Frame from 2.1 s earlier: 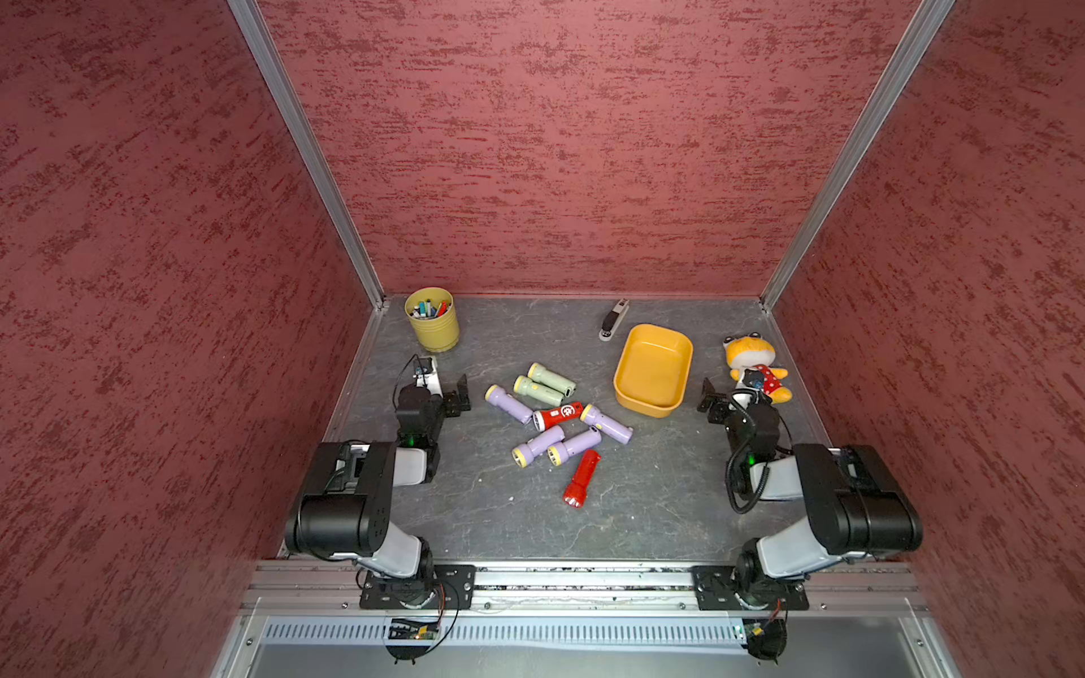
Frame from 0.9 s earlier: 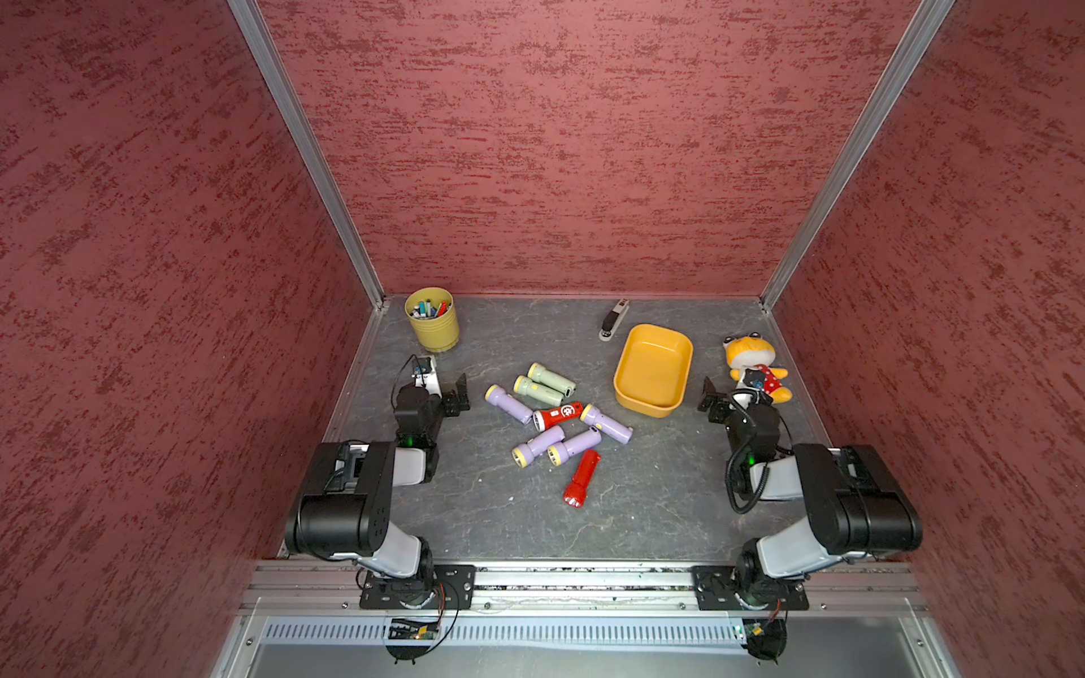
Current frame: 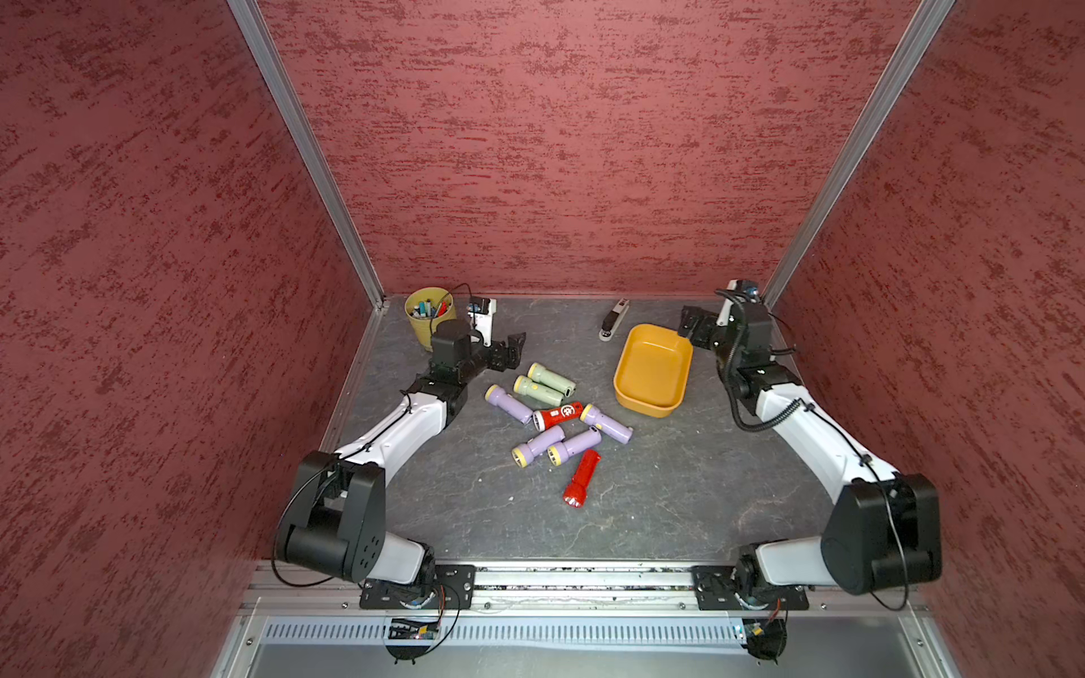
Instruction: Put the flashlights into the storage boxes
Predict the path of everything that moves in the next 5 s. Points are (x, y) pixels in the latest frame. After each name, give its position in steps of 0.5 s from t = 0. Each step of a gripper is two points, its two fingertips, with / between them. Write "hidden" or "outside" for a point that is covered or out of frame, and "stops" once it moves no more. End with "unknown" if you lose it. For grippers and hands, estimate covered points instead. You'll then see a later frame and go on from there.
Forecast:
yellow storage box: (653, 370) (653, 370) (653, 370) (657, 371) (668, 378) (679, 390) (687, 398) (689, 402) (686, 404) (683, 405) (680, 411)
robot's right gripper: (686, 309)/(724, 321) (622, 339)/(650, 344) (615, 350)/(635, 354) (619, 361)/(631, 361) (635, 383)/(641, 381) (665, 412)/(666, 410) (678, 412)/(686, 394) (645, 368)/(667, 367) (621, 382)/(642, 386) (614, 408)/(632, 409) (623, 423)/(642, 422)

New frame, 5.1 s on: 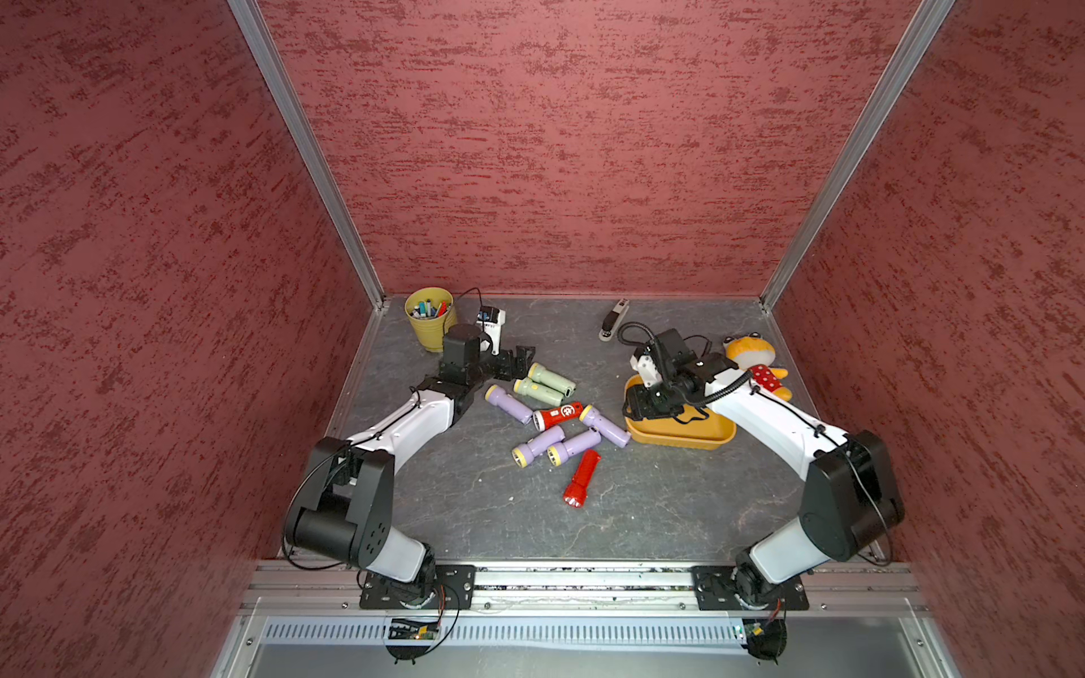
purple flashlight: (605, 425) (605, 425) (605, 427) (603, 427) (617, 419) (635, 408) stops
robot's left gripper: (501, 345)/(534, 350) (494, 372)/(527, 374) (493, 374)/(526, 376) (493, 375)/(526, 376) (506, 369)/(540, 375) (515, 370)/(548, 377) stops
robot's right gripper: (624, 414)/(644, 411) (583, 411)/(601, 401) (585, 420)/(603, 410) (586, 421)/(601, 412) (598, 380)/(615, 374) (639, 371)/(657, 370) (636, 385)/(653, 387) (635, 394)/(652, 396) stops

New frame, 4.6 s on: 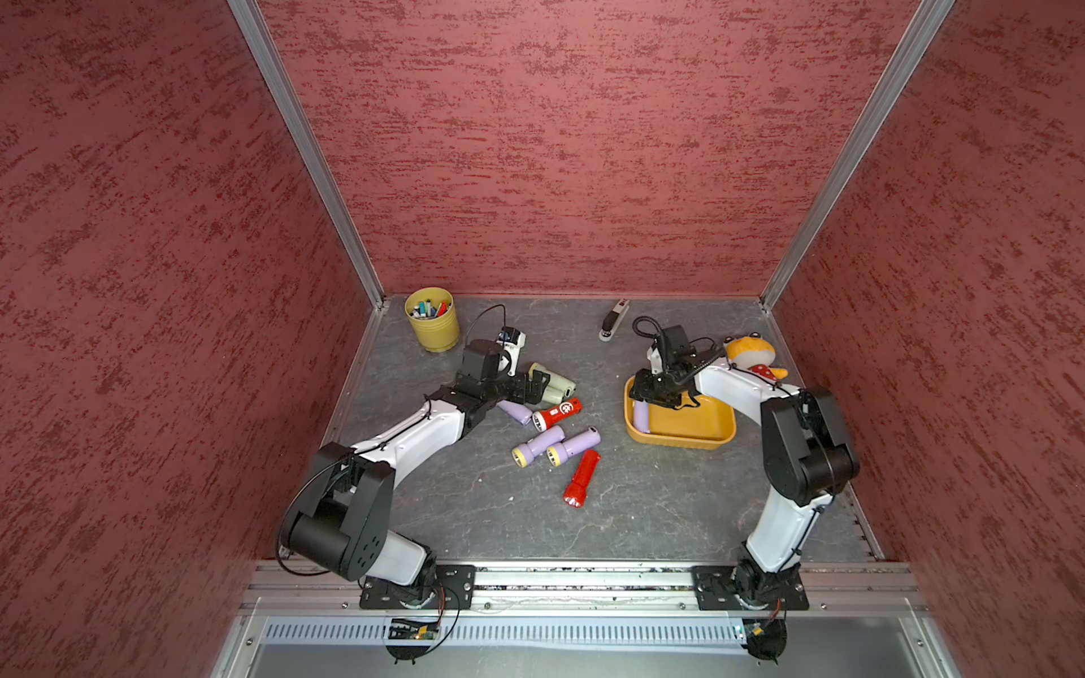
purple flashlight: (575, 447) (575, 447) (575, 447) (575, 447) (575, 447) (574, 447) (573, 447) (574, 430) (576, 412) (604, 392) (660, 378)
robot's left gripper: (515, 370)/(549, 378) (515, 370)/(549, 378) (516, 376)/(549, 382) (502, 401)/(534, 396) (487, 412)/(518, 402) (487, 411)/(518, 401) (487, 410)/(518, 400) (487, 409)/(518, 400) (491, 408)/(523, 400) (522, 397)/(555, 397) (560, 393)/(593, 400)
robot's right gripper: (632, 394)/(650, 399) (632, 389)/(652, 394) (608, 384)/(625, 375) (577, 432)/(580, 411) (572, 446)/(569, 425) (580, 456)/(575, 436) (580, 458)/(575, 439) (577, 456)/(573, 442) (574, 440)/(570, 424) (591, 401)/(599, 388) (651, 383)/(664, 383)

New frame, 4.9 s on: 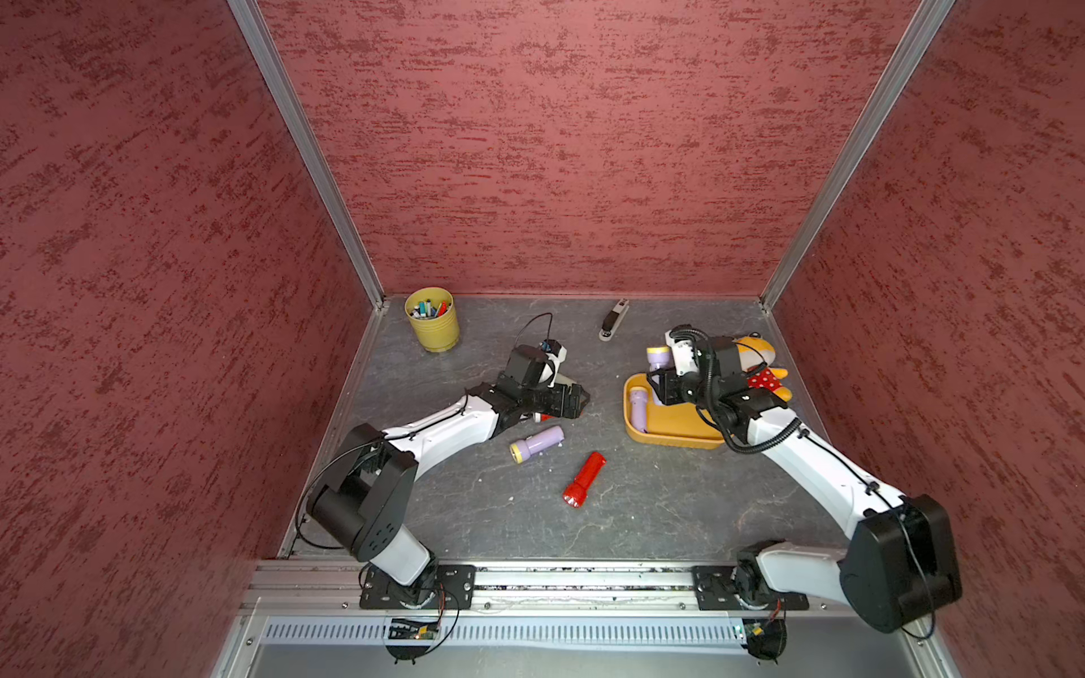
purple flashlight: (659, 373) (661, 396) (658, 410) (654, 410) (657, 411) (668, 412) (653, 410) (655, 410) (652, 410) (656, 411) (665, 412)
robot's left gripper: (555, 392)/(588, 398) (565, 392)/(597, 399) (566, 391)/(598, 398) (567, 390)/(600, 397) (578, 388)/(607, 395) (598, 394)/(623, 400) (607, 405)/(631, 408) (614, 403)/(637, 406) (617, 403)/(640, 405) (613, 400)/(637, 403) (570, 395)/(596, 398)
robot's right gripper: (647, 377)/(660, 375) (655, 407)/(668, 411) (650, 411)/(663, 415) (646, 410)/(663, 415) (648, 393)/(666, 398) (662, 393)/(677, 403) (660, 390)/(676, 401) (651, 395)/(665, 405) (642, 393)/(655, 402) (651, 379)/(667, 385) (629, 374)/(644, 362)

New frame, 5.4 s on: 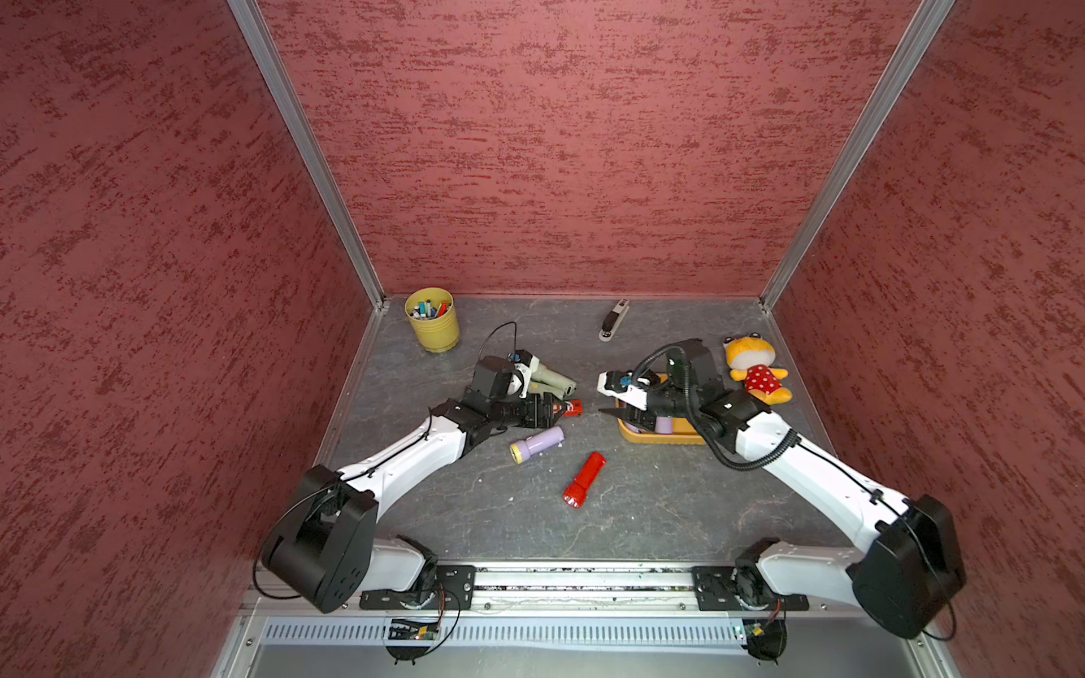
red flashlight: (583, 480) (584, 480) (587, 480) (590, 483) (591, 482) (586, 475) (579, 458) (575, 435) (603, 391) (651, 377) (655, 389)
robot's left gripper: (537, 405)/(565, 407) (512, 417)/(541, 415) (509, 415)/(538, 412) (508, 414)/(537, 411) (509, 409)/(538, 407) (513, 403)/(543, 403) (520, 400)/(550, 402) (524, 390)/(554, 393) (540, 376)/(570, 380) (576, 376)/(604, 385) (592, 388)/(619, 396)
robot's right gripper: (599, 411)/(603, 387) (584, 465)/(572, 444) (590, 487)/(574, 470) (596, 496)/(580, 480) (594, 494)/(581, 479) (587, 485)/(577, 471) (572, 468)/(565, 452) (568, 448)/(568, 431) (587, 400)/(595, 388) (638, 373)/(650, 370) (660, 391)/(674, 393)

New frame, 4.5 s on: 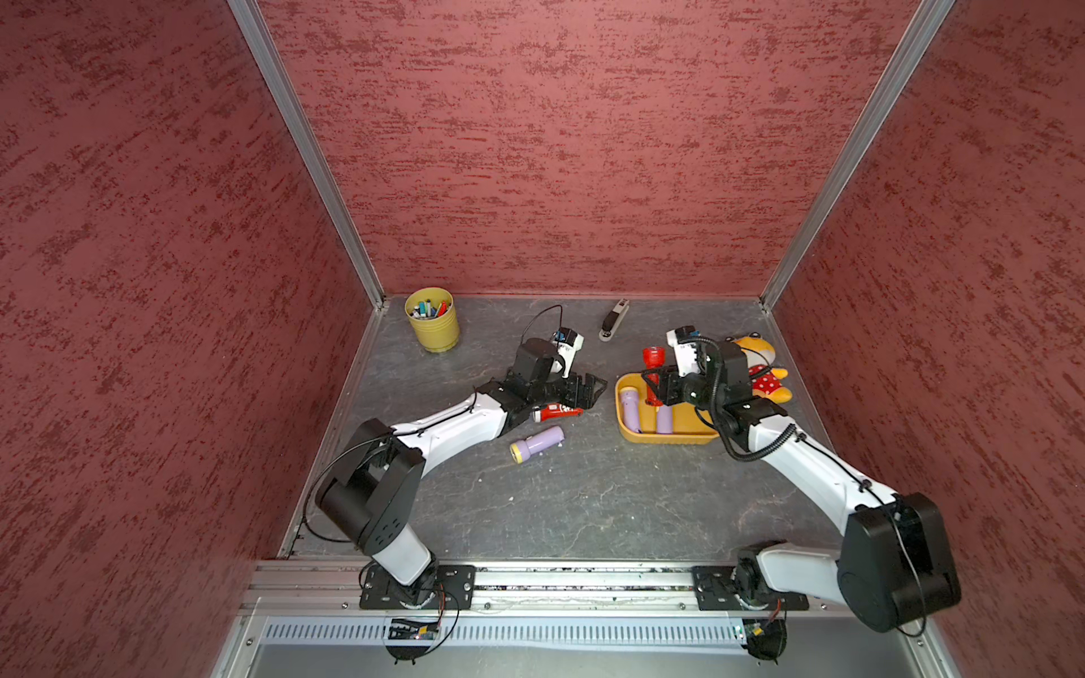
red flashlight: (654, 376) (655, 389) (655, 401) stops
robot's left gripper: (578, 376)/(606, 385) (592, 388)/(619, 396) (593, 385)/(621, 393) (594, 384)/(621, 393) (593, 384)/(621, 392) (583, 380)/(610, 388) (542, 389)/(572, 391) (492, 434)/(522, 422) (478, 444)/(504, 423) stops
robot's right gripper: (643, 373)/(655, 371) (658, 391)/(672, 393) (644, 398)/(657, 401) (642, 397)/(656, 400) (640, 396)/(657, 399) (662, 386)/(682, 393) (627, 374)/(647, 372) (540, 426)/(546, 401) (540, 449)/(535, 426) (541, 455)/(535, 434) (542, 454)/(537, 436)

